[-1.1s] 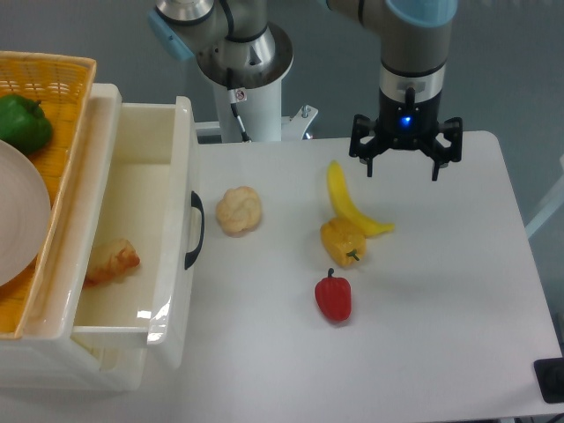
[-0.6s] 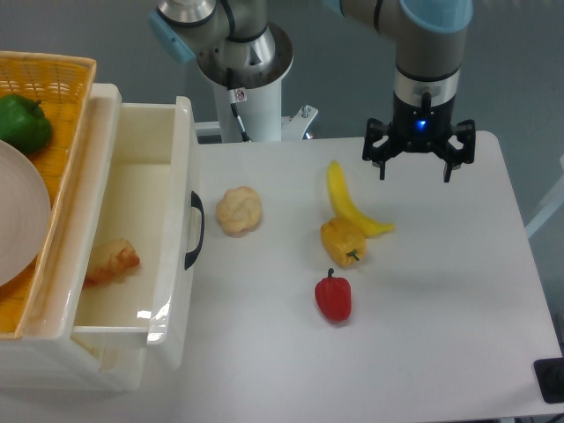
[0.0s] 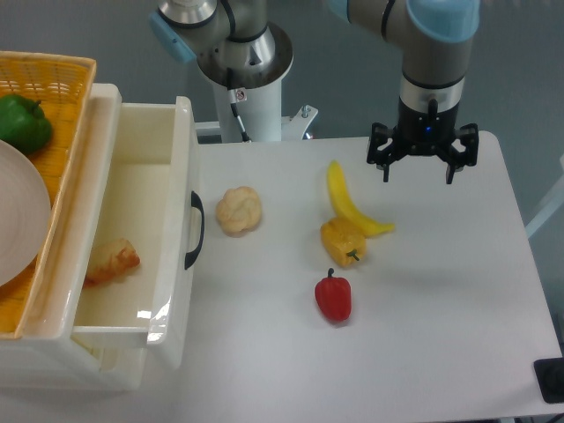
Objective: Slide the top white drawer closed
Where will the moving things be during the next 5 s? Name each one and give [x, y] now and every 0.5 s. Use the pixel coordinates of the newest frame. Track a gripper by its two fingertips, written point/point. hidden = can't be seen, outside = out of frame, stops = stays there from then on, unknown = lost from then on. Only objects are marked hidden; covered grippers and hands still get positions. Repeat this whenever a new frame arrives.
white drawer with black handle: [136, 227] [136, 227] [136, 227] [136, 227] [136, 227] [136, 227] [136, 227] [135, 227] [132, 227] [126, 227] [118, 227]
golden-brown long pastry: [111, 263] [111, 263] [111, 263] [111, 263] [111, 263] [111, 263] [111, 263] [110, 262] [108, 262] [101, 262] [89, 262]
gripper: [444, 179]/[386, 177] [447, 180]/[392, 180] [421, 202]/[372, 215] [356, 238]/[308, 248] [314, 255]/[265, 262] [286, 259]/[237, 262] [276, 260]/[227, 263] [270, 260]/[220, 262] [264, 261]/[214, 261] [258, 263]/[207, 262] [244, 264]/[193, 261]

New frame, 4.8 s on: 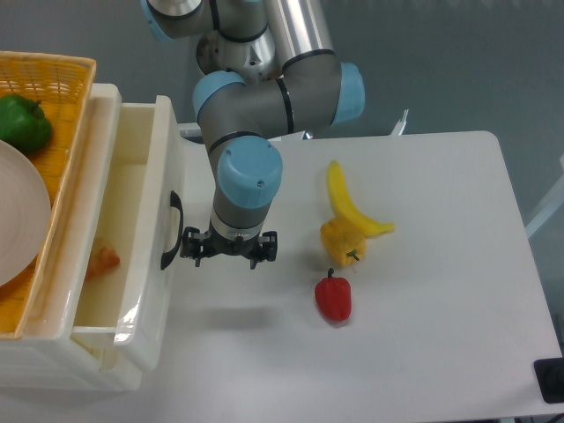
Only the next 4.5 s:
white drawer with black handle: [121, 227] [113, 227] [107, 227] [106, 227] [104, 227] stops
golden-brown long pastry: [93, 262] [79, 262] hidden hidden hidden hidden hidden hidden hidden hidden
gripper: [249, 264]/[198, 262] [237, 263]/[185, 260] [224, 264]/[172, 259] [223, 264]/[171, 258] [223, 262]/[170, 257] [221, 262]/[169, 256] [220, 261]/[168, 255] [230, 263]/[178, 257] [316, 253]/[263, 247] [366, 237]/[314, 225]

